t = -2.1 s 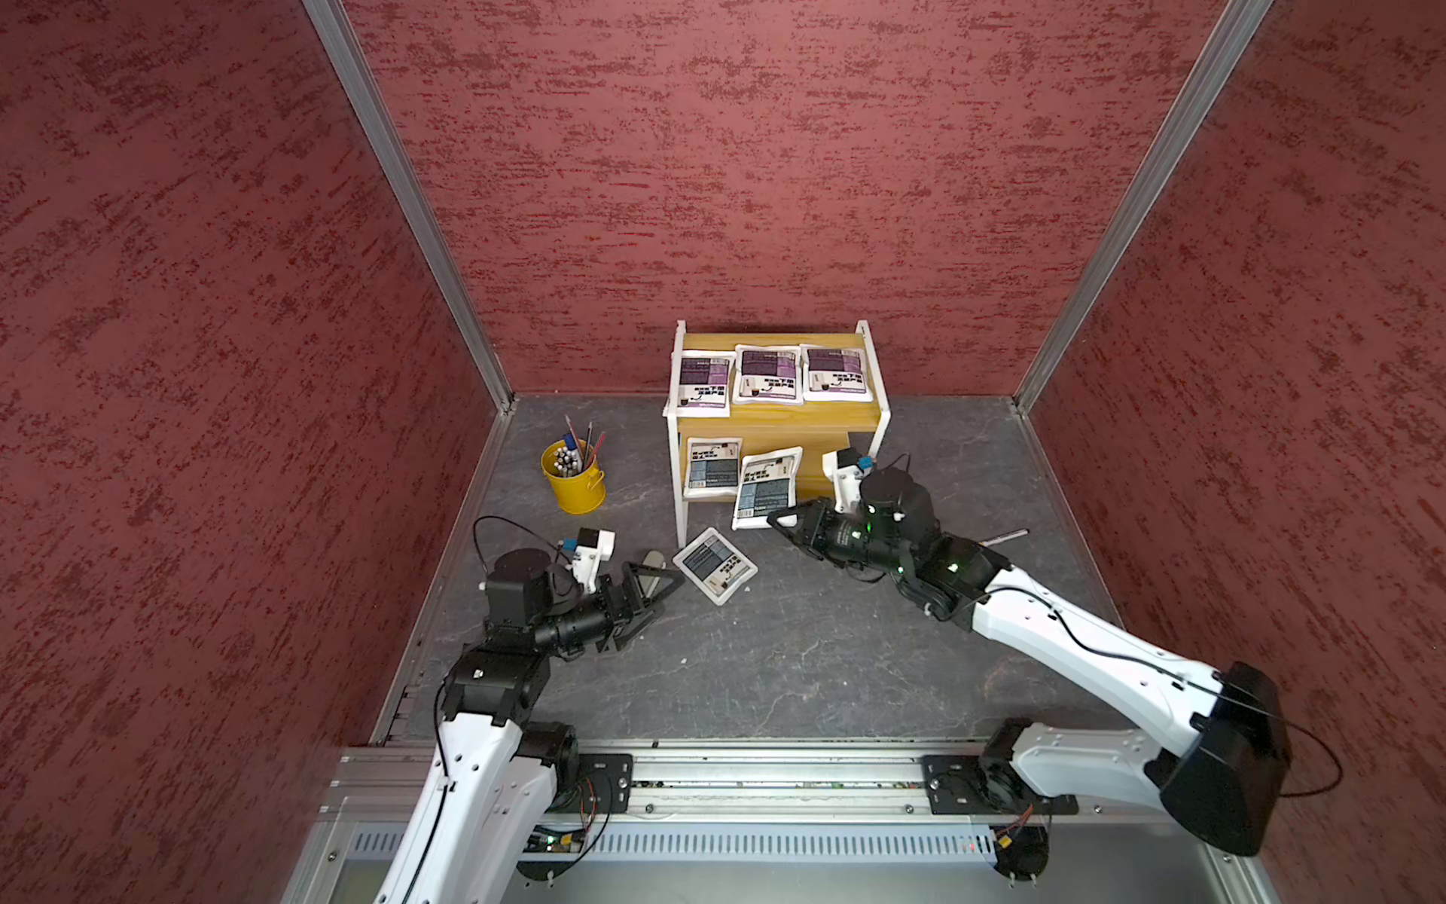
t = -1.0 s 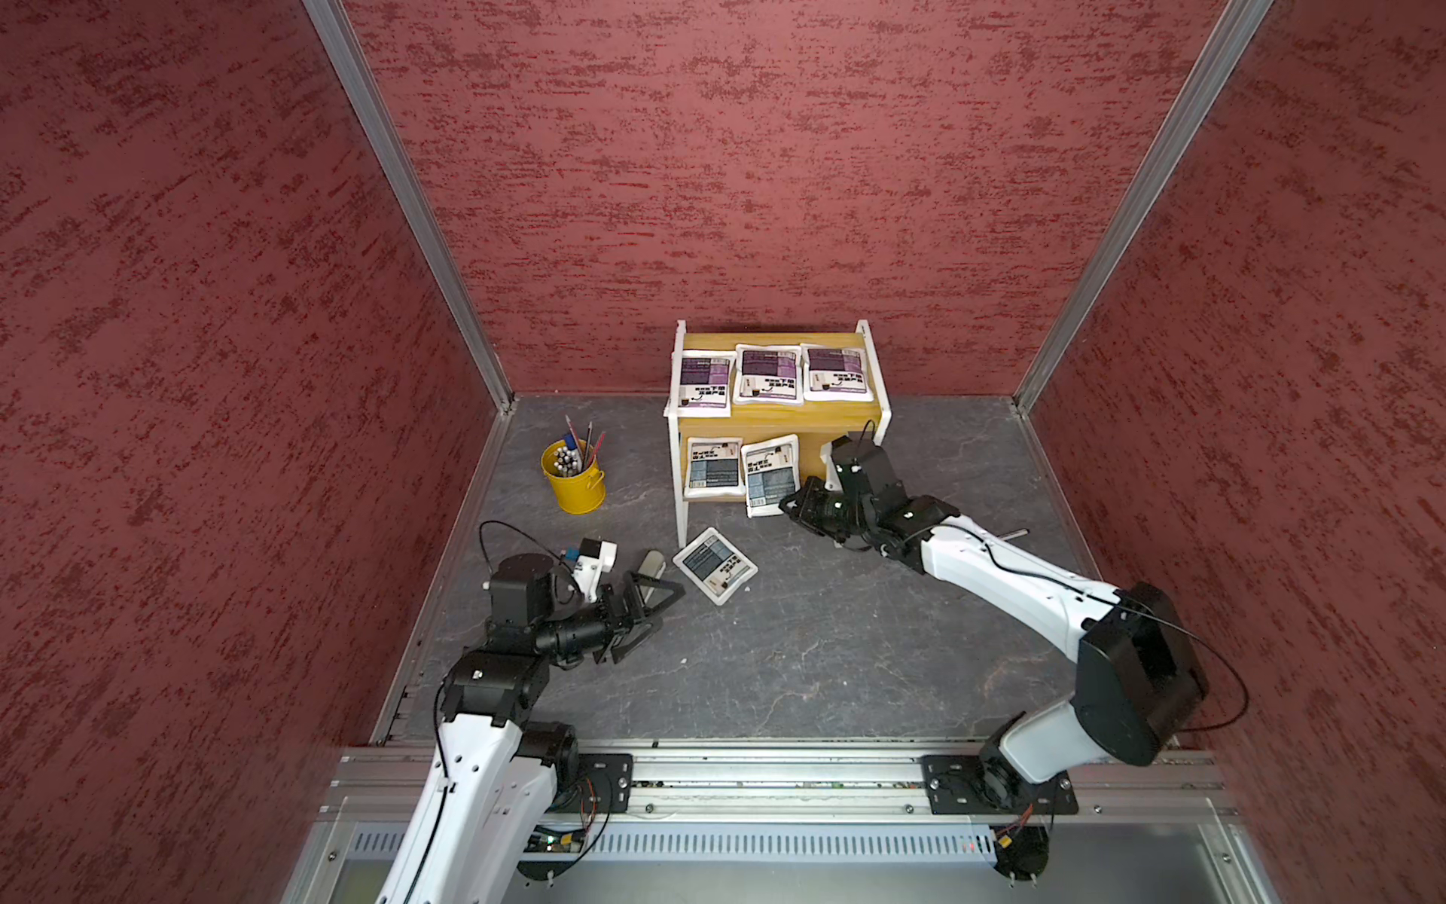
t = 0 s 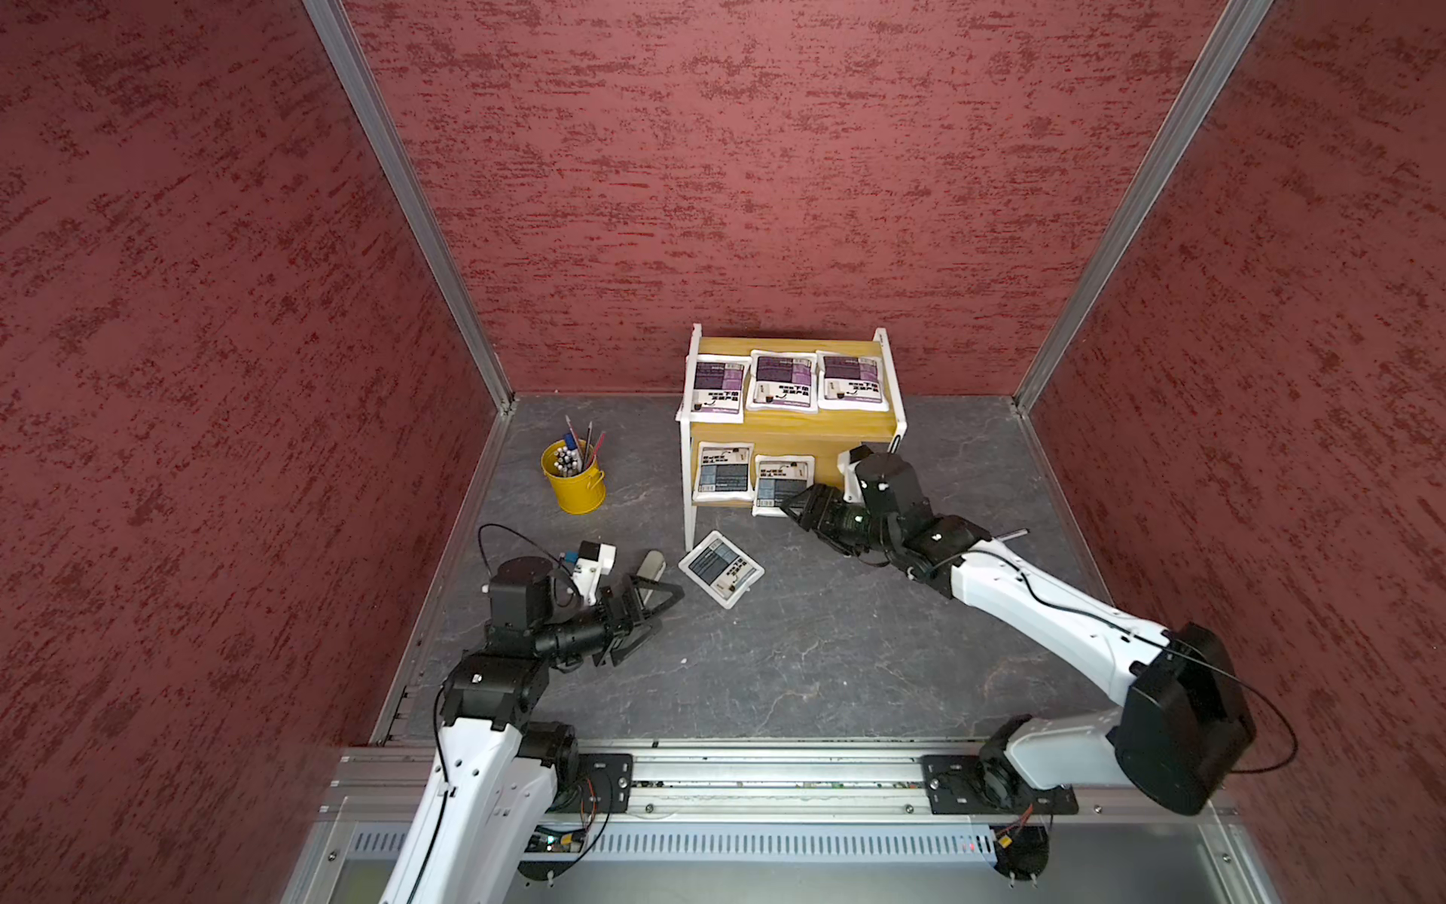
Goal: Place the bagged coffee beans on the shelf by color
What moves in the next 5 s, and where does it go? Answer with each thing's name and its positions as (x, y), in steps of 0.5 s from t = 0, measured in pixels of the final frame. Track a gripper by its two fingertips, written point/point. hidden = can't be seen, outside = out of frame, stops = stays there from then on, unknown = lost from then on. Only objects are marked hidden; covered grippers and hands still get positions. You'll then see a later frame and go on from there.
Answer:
robot's right gripper: (785, 504)/(808, 520) (781, 509)/(807, 528) (766, 520)/(791, 538) (776, 538)/(798, 551) (778, 553)/(779, 553) (769, 535)/(769, 535) (764, 522)/(765, 522) (765, 518)/(765, 518) (774, 527)/(774, 527) (769, 516)/(769, 516) (765, 553)/(770, 555)

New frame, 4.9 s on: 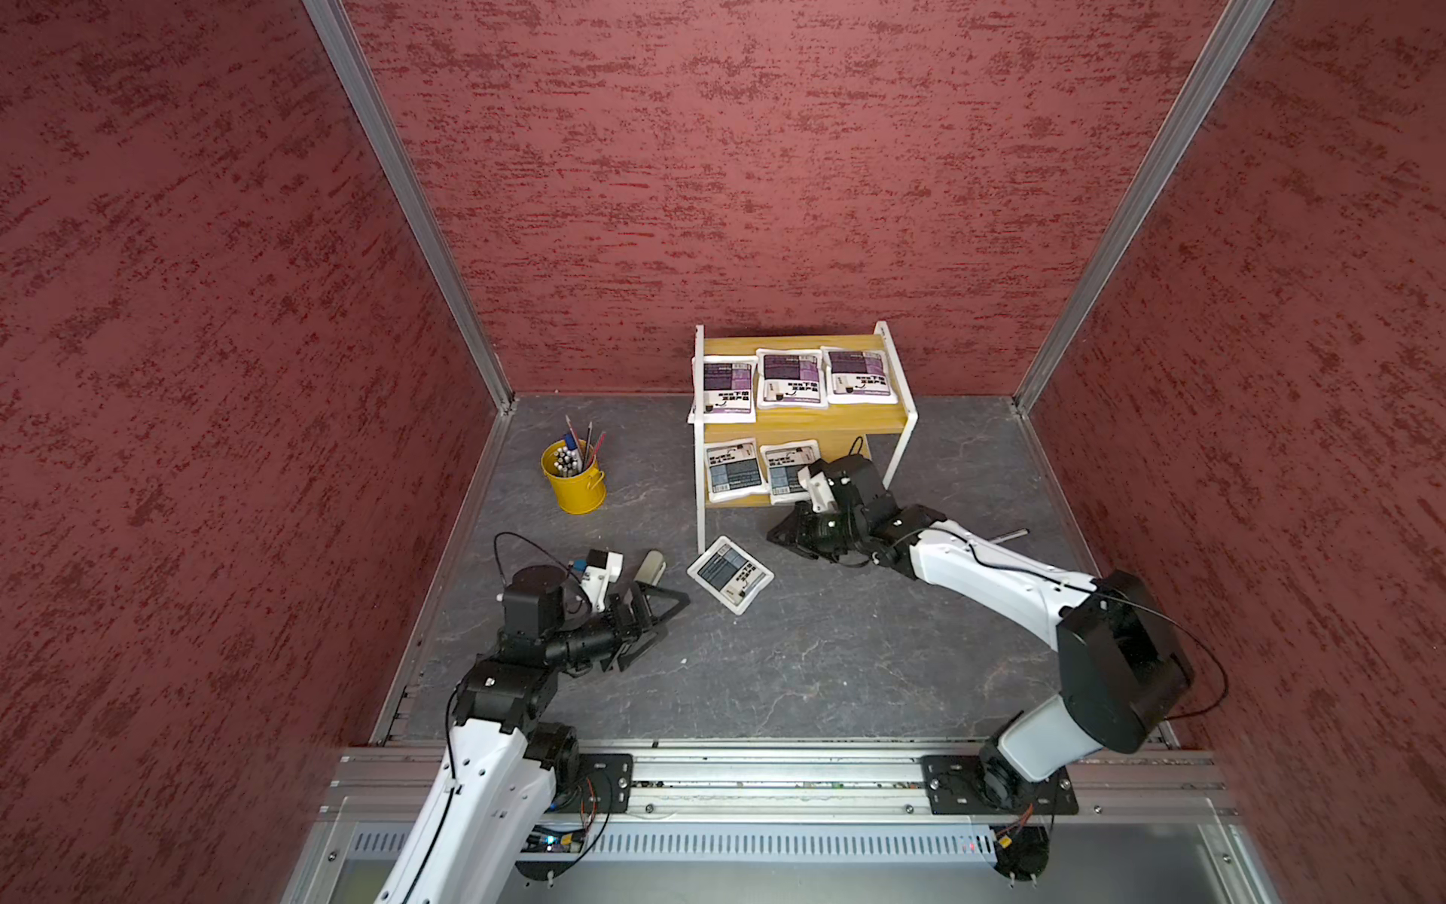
grey coffee bag: (730, 574) (730, 574) (730, 574) (728, 579) (725, 585) (723, 590) (727, 591) (730, 592) (730, 592) (734, 593) (736, 603)
robot's left gripper: (667, 629)/(688, 600) (685, 642)/(712, 607) (690, 630)/(716, 594) (693, 619)/(719, 584) (691, 619)/(717, 583) (694, 613)/(716, 580) (689, 610)/(711, 580) (687, 607)/(711, 579) (695, 602)/(719, 576) (705, 601)/(725, 581) (703, 608)/(723, 587)
robot's right gripper: (767, 537)/(769, 538) (765, 588)/(775, 594) (761, 580)/(777, 591) (763, 572)/(782, 584) (750, 559)/(768, 570) (731, 611)/(746, 621) (747, 617)/(765, 628) (767, 604)/(789, 616) (739, 593)/(758, 603) (728, 603)/(743, 613) (740, 620)/(745, 623)

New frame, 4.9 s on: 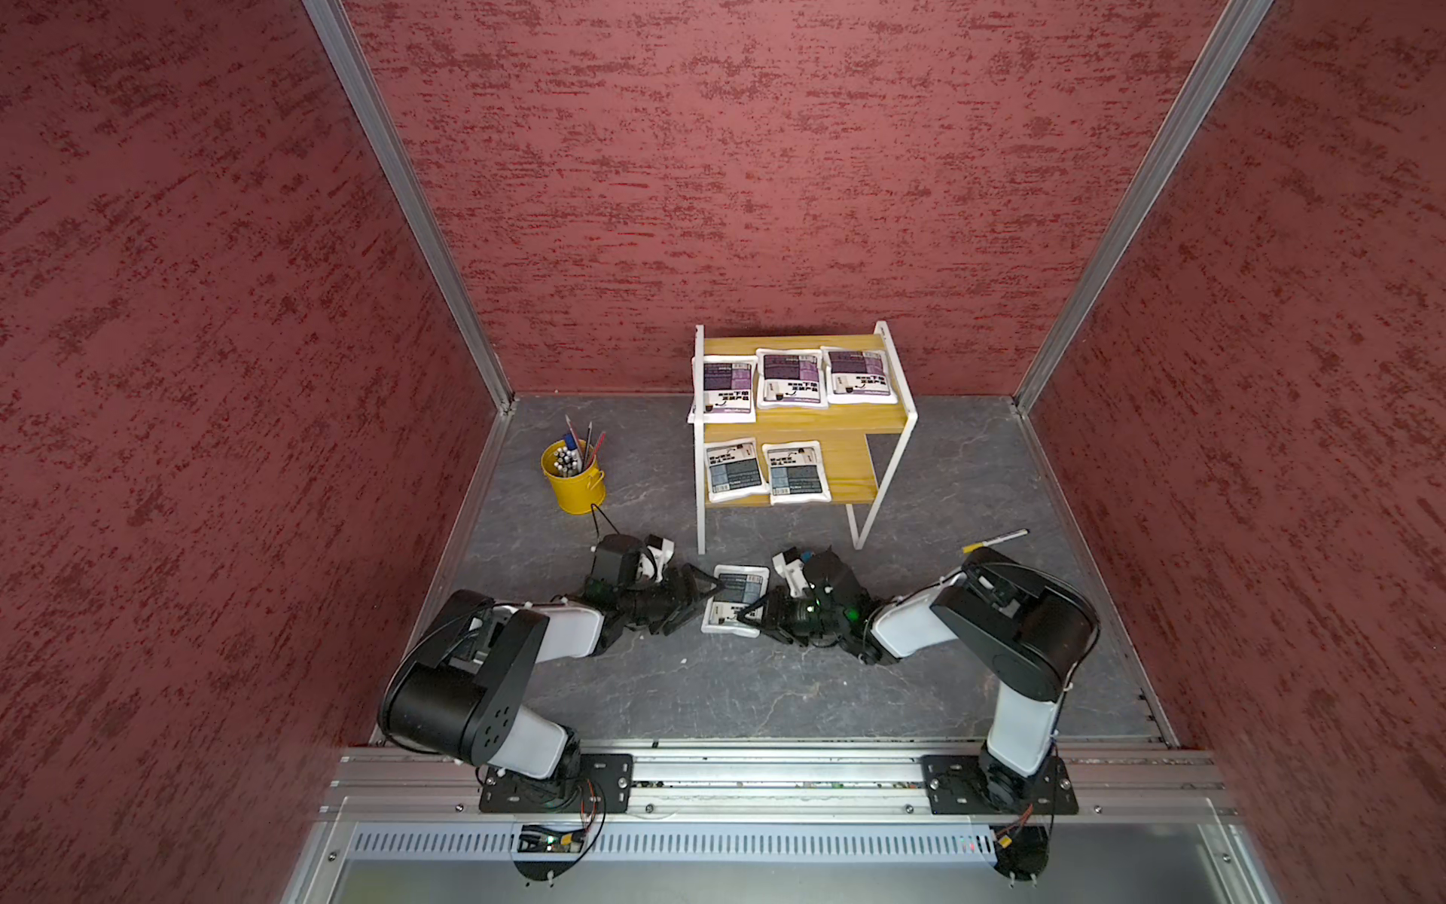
grey coffee bag: (734, 601) (743, 610) (747, 598) (749, 613) (747, 622) (742, 619) (741, 619) (734, 607) (722, 565) (706, 537) (692, 525)
robot's left gripper: (703, 607)/(724, 586) (692, 615)/(713, 592) (692, 604)/(707, 584) (706, 570)/(710, 553) (727, 578)/(734, 563) (739, 587)/(745, 576) (745, 586)/(748, 581) (741, 579)/(741, 578) (711, 539)/(712, 537) (682, 510)/(684, 508) (665, 503)/(666, 501)
robot's right gripper: (738, 617)/(744, 622) (748, 629)/(750, 630) (760, 621)/(761, 621) (771, 635)/(773, 635) (767, 639)/(768, 639) (765, 638)/(765, 638) (762, 636)/(763, 636) (762, 631)/(769, 630) (787, 571)/(795, 577) (753, 557)/(754, 563) (710, 573)/(711, 580)

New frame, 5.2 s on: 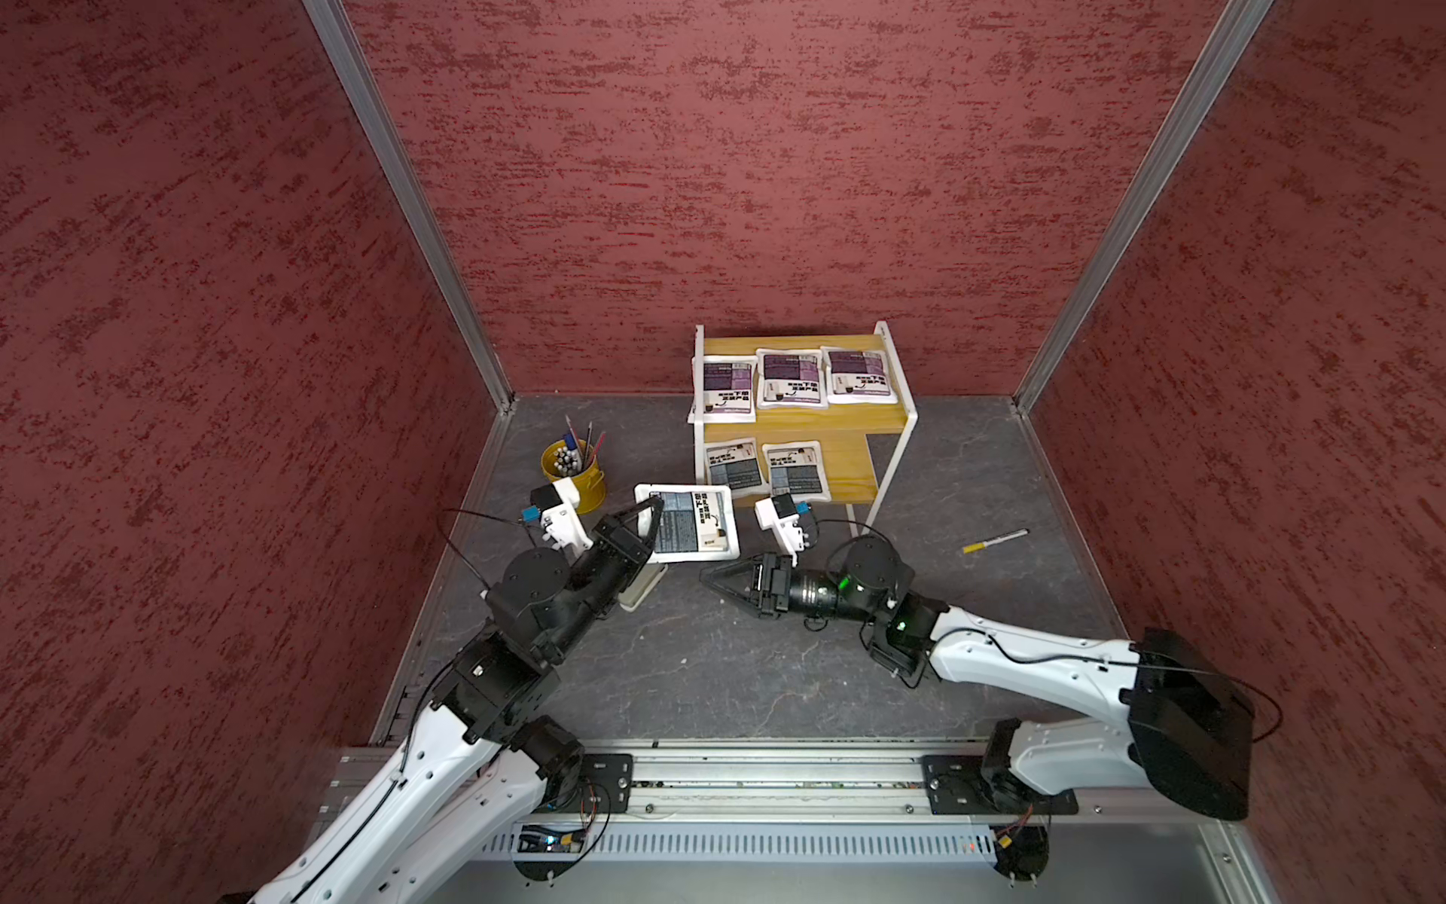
grey coffee bag: (687, 522) (691, 527) (702, 536) (728, 554) (735, 569) (733, 582) (732, 590) (732, 590) (730, 581) (754, 569) (769, 539)
robot's left gripper: (660, 502)/(661, 500) (665, 509)/(666, 508) (660, 525)/(673, 507) (681, 522)/(689, 500) (707, 534)/(707, 521) (729, 549)/(731, 541) (720, 546)/(727, 539) (736, 560)/(741, 555) (738, 548)/(739, 547) (745, 542)/(747, 540) (752, 510)/(754, 508)
robot's right gripper: (701, 574)/(704, 581) (690, 534)/(690, 539) (693, 534)/(693, 536) (736, 545)/(737, 546) (743, 587)/(743, 588) (741, 592)/(742, 593) (742, 594)/(743, 595) (741, 593)/(741, 595) (740, 590)/(742, 594) (784, 564)/(787, 572) (811, 564)/(812, 574)

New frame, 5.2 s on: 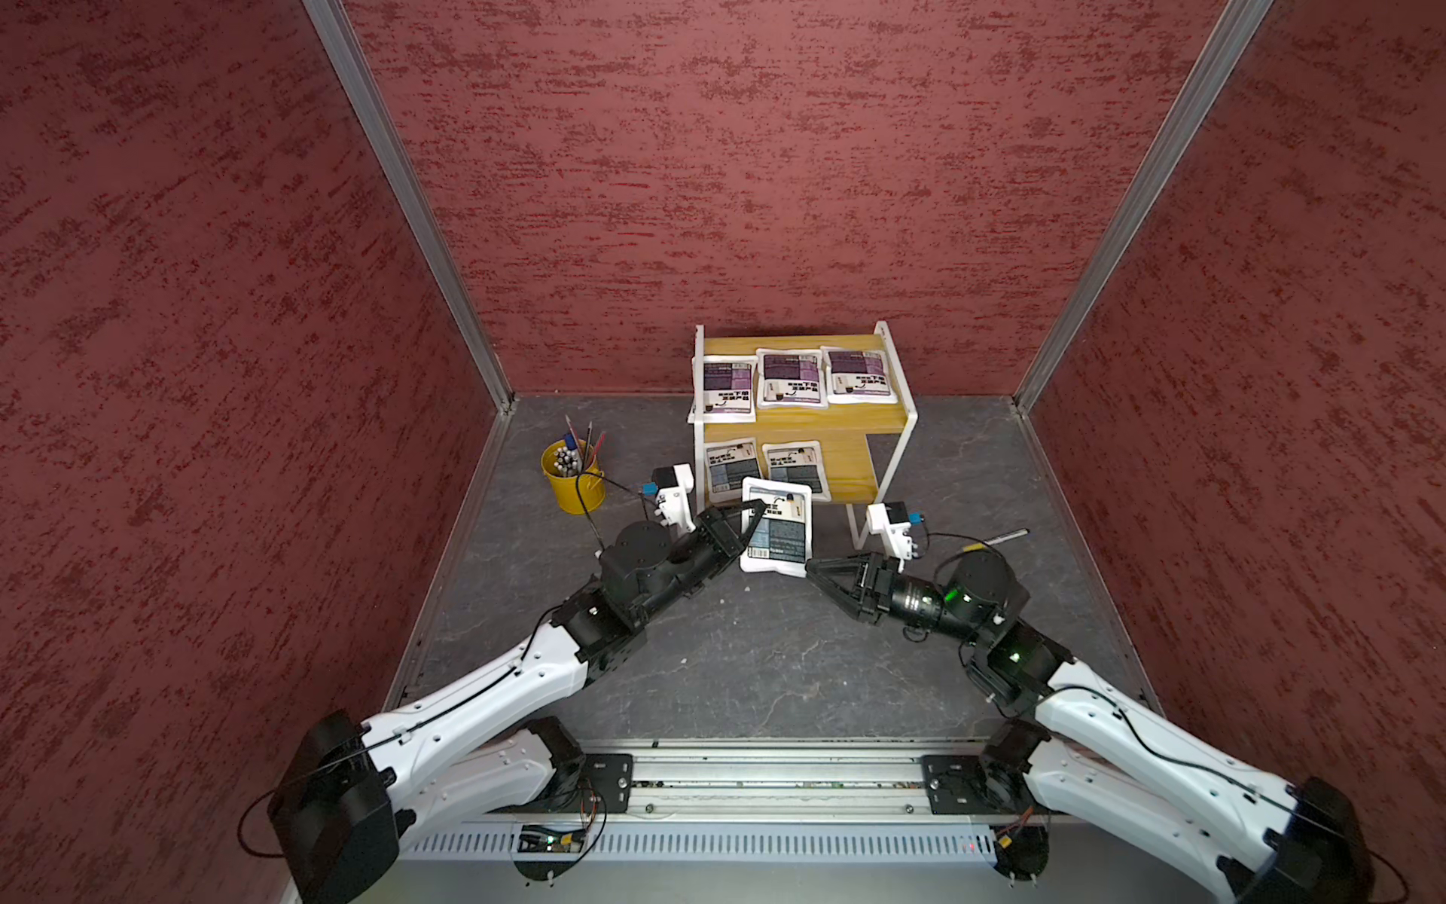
grey coffee bag: (775, 527) (784, 519) (795, 519) (801, 523) (804, 527) (826, 520) (847, 513) (833, 488) stops
robot's left gripper: (761, 505)/(762, 503) (768, 496)/(769, 495) (780, 501)/(782, 500) (783, 504)/(785, 502) (780, 509)/(784, 506) (735, 521)/(748, 507) (700, 549)/(715, 535) (686, 560)/(702, 546) (672, 575)/(687, 561) (671, 580)/(686, 565) (669, 586)/(685, 571)
robot's right gripper: (806, 566)/(806, 575) (789, 576)/(790, 586) (798, 552)/(794, 560) (802, 557)/(801, 560) (807, 558)/(807, 559) (840, 569)/(840, 571) (848, 541)/(850, 544) (837, 508)/(840, 511) (831, 489)/(834, 492) (829, 485)/(837, 498) (842, 484)/(850, 504)

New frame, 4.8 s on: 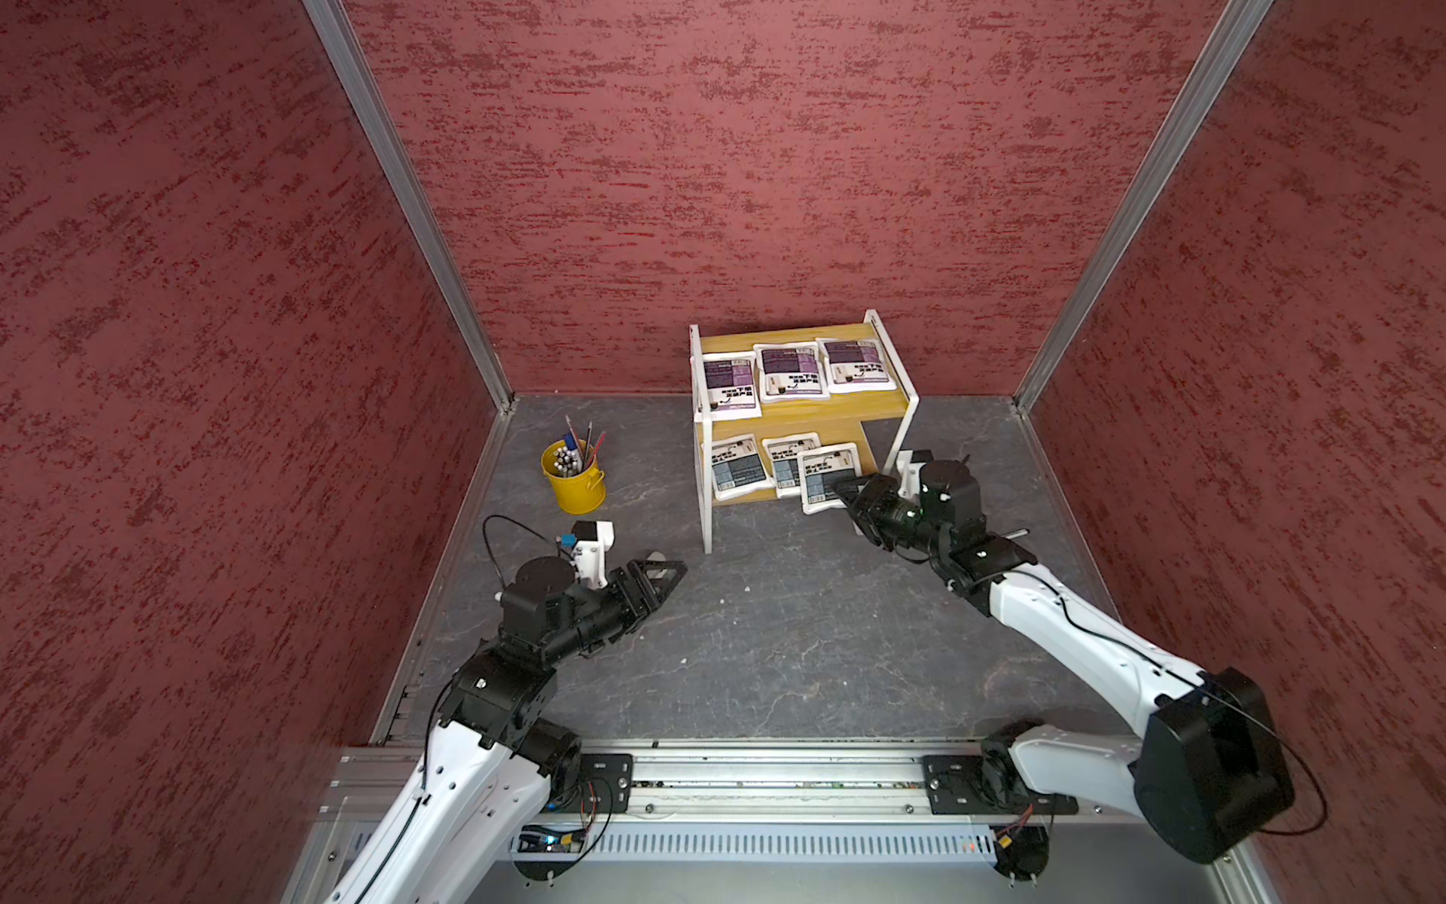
robot's left gripper: (669, 582)/(685, 567) (667, 594)/(683, 579) (665, 596)/(681, 580) (663, 601)/(678, 585) (659, 603)/(676, 588) (659, 609)/(676, 593) (658, 612)/(675, 596) (657, 615)/(674, 599) (656, 616)/(673, 600) (640, 606)/(672, 581) (602, 572)/(643, 543)
robot's right gripper: (834, 484)/(844, 502) (842, 492)/(850, 519) (846, 497)/(851, 528) (823, 504)/(826, 530) (826, 503)/(827, 510) (830, 494)/(831, 497) (838, 470)/(838, 472) (833, 466)/(836, 481) (848, 473)/(852, 495) (895, 489)/(914, 515) (932, 484)/(971, 507)

